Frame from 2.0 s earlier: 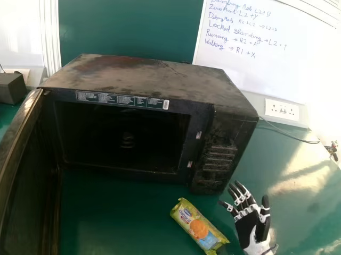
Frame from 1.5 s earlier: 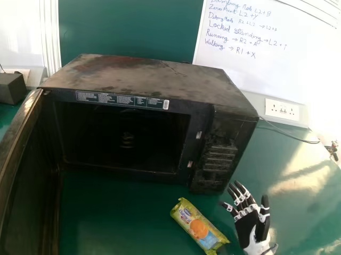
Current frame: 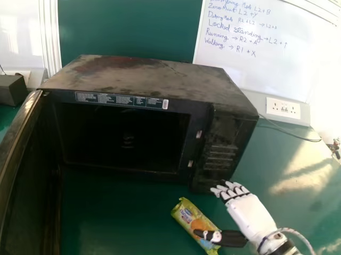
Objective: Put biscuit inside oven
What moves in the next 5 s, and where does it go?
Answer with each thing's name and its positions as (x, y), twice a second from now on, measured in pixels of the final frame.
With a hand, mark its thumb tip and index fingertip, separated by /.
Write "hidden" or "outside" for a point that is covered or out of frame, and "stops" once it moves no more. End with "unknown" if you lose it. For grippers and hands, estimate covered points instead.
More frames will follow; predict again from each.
yellow-green biscuit packet: (199, 227) (199, 227) (199, 227) (198, 223) (197, 218) (194, 213) (191, 209) (184, 205) (171, 202) (156, 198) (139, 190)
right robot hand: (194, 232)/(209, 190) (189, 237)/(201, 197) (191, 239)/(205, 203) (193, 239)/(208, 205) (192, 237)/(208, 206) (188, 228)/(204, 204) (184, 219)/(199, 202) (177, 213)/(192, 199) (165, 211)/(181, 195) (151, 208)/(167, 189) (135, 203)/(150, 182)

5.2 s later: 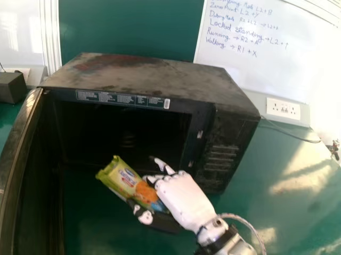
yellow-green biscuit packet: (133, 187) (123, 171) (115, 154) (122, 138) (131, 132) (136, 132) (138, 134) (140, 137) (141, 138) (141, 138) (138, 145)
right robot hand: (128, 200)/(144, 179) (119, 182)/(134, 163) (111, 163)/(126, 146) (116, 145)/(131, 131) (124, 135)/(140, 124) (128, 135)/(145, 124) (130, 136)/(147, 127) (132, 138)/(149, 130) (133, 140)/(150, 131) (133, 140)/(150, 131) (126, 149)/(146, 126)

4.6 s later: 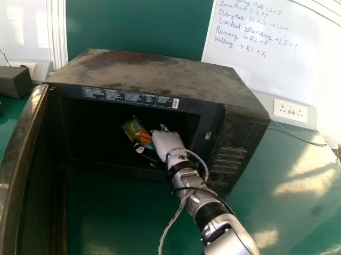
yellow-green biscuit packet: (141, 138) (137, 147) stops
black microwave door: (34, 188) (34, 188) (34, 188) (34, 188) (34, 188) (34, 188) (34, 188) (34, 188) (34, 188) (40, 192) (58, 194)
right robot hand: (133, 140)/(150, 131) (125, 151)/(145, 125) (125, 151)/(144, 125) (122, 163)/(139, 131) (129, 171)/(143, 130) (143, 185)/(157, 138) (169, 204)/(174, 157) (225, 200)/(204, 164) (273, 184)/(238, 164) (288, 178)/(257, 170) (290, 179)/(257, 174)

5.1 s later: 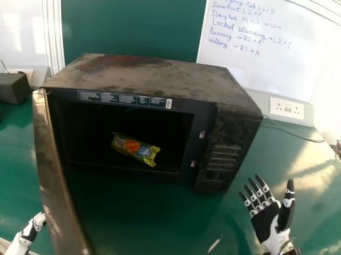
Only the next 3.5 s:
black microwave door: (62, 194) (86, 188) (103, 177) (119, 161) (126, 147) (127, 142) stops
right robot hand: (291, 180)/(256, 175) (287, 179)/(254, 175) (285, 179)/(251, 175) (286, 180)/(251, 175) (282, 180)/(252, 176) (269, 187)/(251, 177) (265, 189)/(249, 178) (264, 189)/(249, 178)
left robot hand: (47, 254)/(55, 212) (58, 254)/(74, 208) (68, 249)/(85, 196) (81, 230)/(95, 182) (99, 216)/(118, 172) (114, 209)/(136, 167) (109, 217)/(135, 170) (73, 245)/(99, 185)

